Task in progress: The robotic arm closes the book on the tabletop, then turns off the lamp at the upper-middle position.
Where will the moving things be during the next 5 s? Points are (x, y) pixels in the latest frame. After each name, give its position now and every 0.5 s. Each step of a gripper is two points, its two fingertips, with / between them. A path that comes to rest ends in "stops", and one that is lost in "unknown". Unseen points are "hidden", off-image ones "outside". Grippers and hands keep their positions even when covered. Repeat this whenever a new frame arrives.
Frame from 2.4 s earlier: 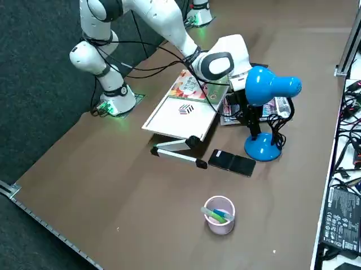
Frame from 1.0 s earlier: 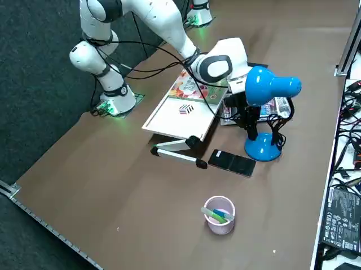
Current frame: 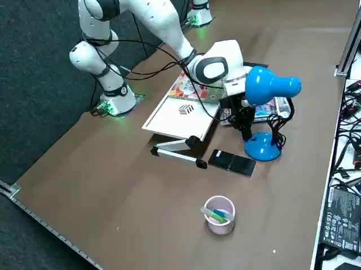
gripper: (248, 138)/(248, 138) (247, 138)/(247, 138) (248, 135)/(248, 135) (250, 132)/(250, 132) (253, 131)/(253, 131) (254, 133)/(254, 133) (255, 134)/(255, 134) (256, 134)/(256, 134) (257, 136)/(257, 136) stops

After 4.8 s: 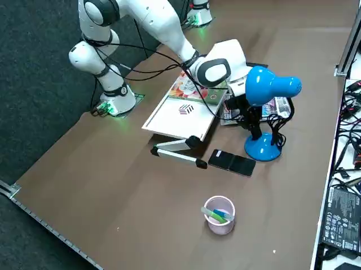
gripper: (258, 137)/(258, 137) (258, 137)/(258, 137) (256, 136)/(256, 136) (252, 135)/(252, 135) (251, 135)/(252, 135) (254, 126)/(254, 126) (256, 111)/(256, 111) (247, 92)/(252, 90) (229, 76)/(240, 68) (208, 53)/(220, 44) (195, 47)/(208, 36)

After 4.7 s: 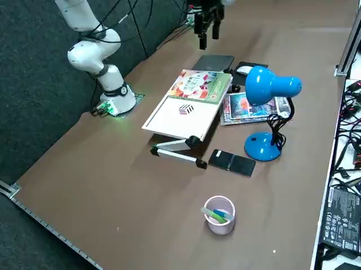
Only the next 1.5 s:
gripper: (201, 49)/(214, 39) (194, 44)/(207, 34) (186, 39)/(201, 27) (186, 41)/(201, 29)

